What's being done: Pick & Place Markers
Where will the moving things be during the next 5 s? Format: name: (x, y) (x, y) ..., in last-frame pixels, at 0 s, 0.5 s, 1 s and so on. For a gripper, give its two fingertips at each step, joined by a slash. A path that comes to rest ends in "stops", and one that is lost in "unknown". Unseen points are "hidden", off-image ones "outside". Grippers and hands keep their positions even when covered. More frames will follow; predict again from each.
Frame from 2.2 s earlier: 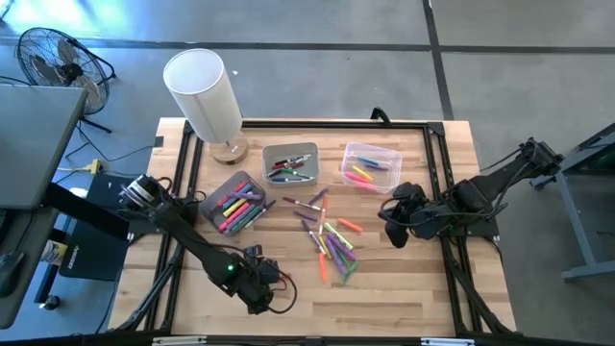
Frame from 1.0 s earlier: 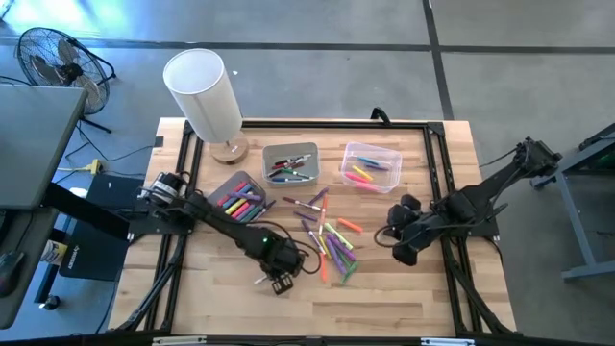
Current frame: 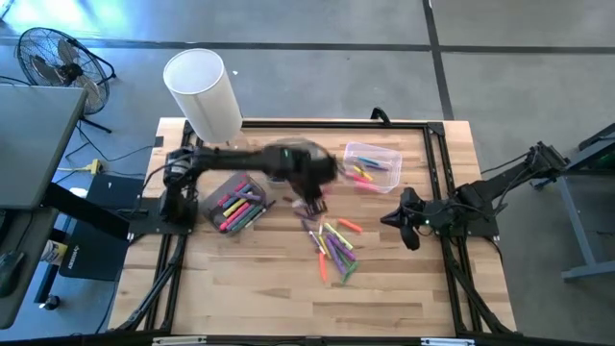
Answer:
dark red pen: (308, 198) (308, 188) (307, 177) (307, 167) stops
light green highlighter: (338, 235) (338, 235) (338, 235) (338, 235) (338, 235) (338, 235) (338, 235) (339, 235) (340, 235) (340, 232) (337, 217)
robot's left gripper: (318, 197)/(318, 198) (301, 160)/(302, 161) (299, 152)/(300, 158) (322, 179)/(323, 182) (321, 236)/(321, 236) (286, 234)/(286, 234) (266, 221)/(266, 221) (262, 224)/(262, 224) stops
robot's right gripper: (381, 222)/(381, 222) (380, 202)/(380, 202) (382, 194)/(382, 194) (380, 201)/(380, 201) (378, 206)/(378, 206) (351, 207)/(351, 207) (326, 224)/(327, 223) (324, 229)/(328, 223) (325, 229)/(328, 225) (327, 228)/(329, 224) (315, 200)/(318, 196)

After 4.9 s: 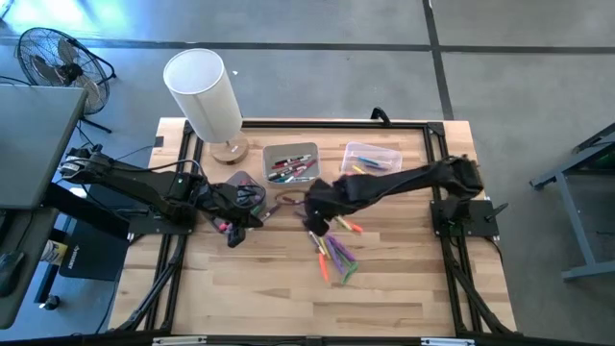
light green highlighter: (337, 217) hidden hidden hidden hidden hidden hidden (222, 206) stops
robot's left gripper: (263, 225)/(263, 225) (260, 230)/(260, 230) (252, 222)/(252, 222) (250, 223)/(250, 223) (259, 218)/(259, 220) (276, 201)/(280, 208) (278, 209)/(284, 216) (279, 206)/(284, 213) (273, 206)/(278, 213) stops
robot's right gripper: (322, 210)/(325, 206) (263, 166)/(265, 163) (232, 179)/(234, 176) (241, 180)/(246, 172) (308, 188)/(310, 183) (362, 218)/(362, 218) (379, 216)/(379, 216) (377, 215)/(377, 215) (376, 212)/(376, 212) stops

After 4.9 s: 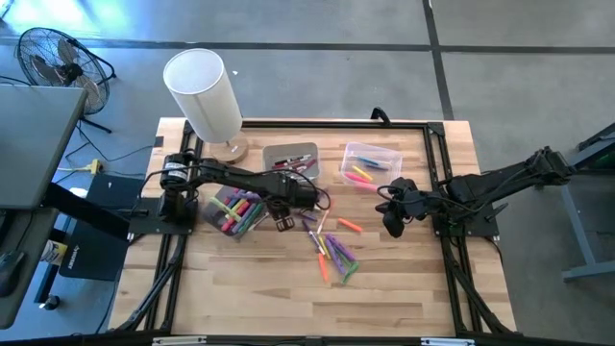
purple-capped grey pen: (263, 218) (265, 220) (266, 222) (271, 226) (284, 207) (293, 176) (292, 172) stops
robot's left gripper: (277, 201)/(280, 209) (274, 212)/(275, 220) (275, 223)/(276, 225) (284, 226)/(285, 227) (297, 209)/(298, 210) (302, 163)/(303, 165) (300, 154)/(302, 162) (316, 156)/(319, 164) (334, 208)/(334, 209) (301, 236)/(301, 236) (261, 223)/(261, 223)
robot's right gripper: (375, 209)/(375, 209) (374, 209)/(374, 209) (373, 208)/(373, 208) (373, 208)/(373, 208) (371, 212)/(371, 212) (370, 204)/(370, 204) (372, 185)/(372, 185) (371, 188)/(371, 188) (370, 192)/(370, 192) (369, 192)/(369, 192) (345, 194)/(345, 194)

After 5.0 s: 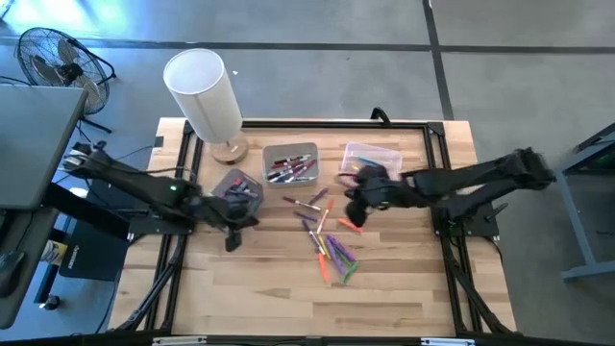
orange marker: (350, 225) (350, 225) hidden hidden hidden hidden hidden hidden (368, 167) stops
robot's left gripper: (261, 223)/(261, 223) (253, 217)/(253, 217) (254, 220)/(254, 220) (254, 220)/(254, 220) (254, 220)/(254, 220) (256, 219)/(256, 220) (257, 213)/(257, 213) (257, 206)/(257, 209) (260, 198)/(263, 208) (292, 218)/(291, 230) (316, 229)/(310, 238)
robot's right gripper: (345, 194)/(345, 194) (344, 213)/(347, 208) (347, 228)/(352, 221) (354, 232)/(355, 230) (349, 228)/(350, 227) (355, 175)/(356, 174) (370, 160)/(374, 157) (373, 169)/(382, 163) (382, 176)/(385, 174) (387, 202)/(387, 202) (395, 228)/(395, 228)

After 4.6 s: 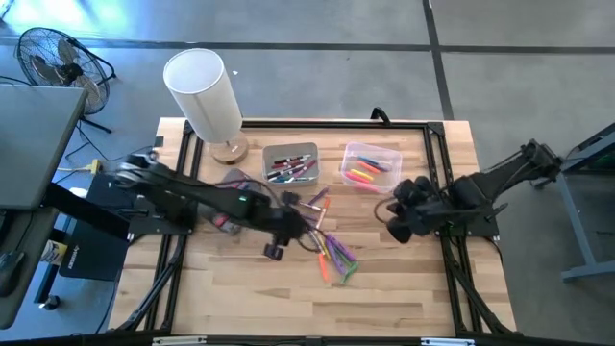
violet-capped grey pen: (312, 236) hidden hidden hidden hidden hidden hidden hidden hidden (291, 159) (291, 158)
thick purple highlighter: (341, 247) (342, 246) (344, 245) (345, 244) (362, 239) (380, 235) (390, 232) hidden hidden hidden hidden
robot's left gripper: (299, 222)/(296, 234) (316, 228)/(310, 237) (313, 230)/(308, 238) (303, 241)/(303, 243) (302, 245)/(302, 247) (314, 236)/(314, 238) (303, 158)/(303, 160) (293, 159)/(293, 160) (292, 152)/(294, 159) (303, 161)/(306, 168) (313, 221)/(313, 222)
robot's right gripper: (388, 208)/(388, 208) (397, 231)/(397, 231) (404, 230)/(404, 230) (402, 224)/(402, 224) (401, 221)/(401, 221) (400, 219)/(400, 219) (396, 209)/(396, 209) (391, 195)/(391, 195) (390, 193)/(390, 193) (391, 195)/(391, 195) (391, 201)/(391, 201)

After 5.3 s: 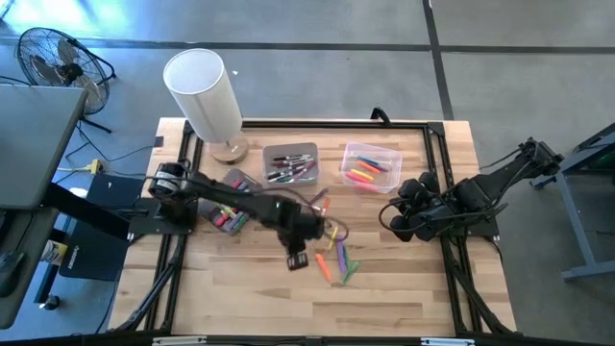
yellow marker: (333, 238) (333, 238) (333, 238) (331, 238) (328, 238) (324, 238) stops
lavender highlighter: (341, 254) (341, 254) hidden hidden hidden hidden hidden hidden (331, 258) stops
robot's left gripper: (302, 249)/(302, 249) (275, 254)/(275, 254) (268, 248)/(268, 248) (263, 252)/(263, 252) (263, 253)/(263, 253) (263, 253)/(263, 253) (263, 253)/(263, 253) (263, 253)/(263, 253) (267, 246)/(267, 246) (283, 233)/(283, 233) (294, 209)/(297, 215)
robot's right gripper: (390, 201)/(390, 201) (365, 231)/(365, 231) (352, 249)/(353, 248) (347, 254)/(351, 252) (342, 256)/(346, 254) (334, 250)/(339, 249) (332, 253)/(337, 251) (345, 251)/(346, 250) (367, 221)/(368, 220) (378, 172)/(379, 171) (369, 168)/(372, 165)

